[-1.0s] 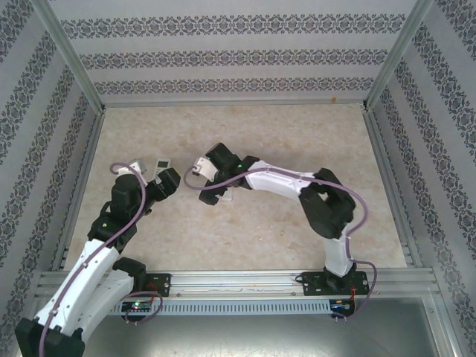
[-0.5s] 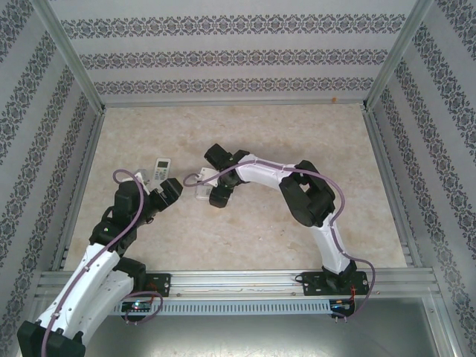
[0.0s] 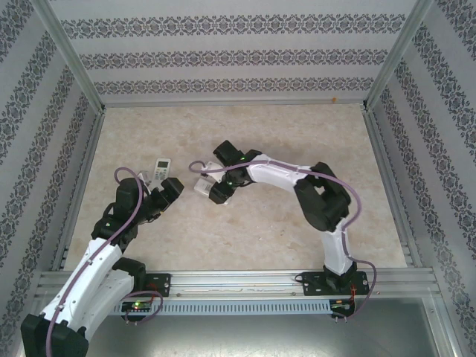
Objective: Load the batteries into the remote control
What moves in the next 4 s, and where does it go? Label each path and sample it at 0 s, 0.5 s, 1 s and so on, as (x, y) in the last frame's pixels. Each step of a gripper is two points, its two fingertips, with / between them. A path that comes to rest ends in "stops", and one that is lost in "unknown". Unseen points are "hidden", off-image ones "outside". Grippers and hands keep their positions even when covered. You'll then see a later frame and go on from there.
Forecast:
white remote control: (212, 192) (196, 194) (186, 199) (180, 186) hidden hidden hidden (191, 173) (191, 173)
robot's left gripper: (167, 199)/(181, 185) (184, 188)/(188, 182) (182, 188)/(185, 185) (174, 174)/(178, 173) (186, 163)/(189, 164) (189, 160)/(194, 162) (193, 162)/(207, 164) (177, 146)/(206, 145) (123, 184)/(150, 179)
robot's right gripper: (214, 198)/(220, 189) (196, 197)/(202, 190) (185, 196)/(196, 187) (217, 174)/(231, 169) (226, 176)/(240, 173) (236, 173)/(250, 170) (281, 157)/(300, 159) (323, 170)/(347, 179) (310, 166)/(335, 168)

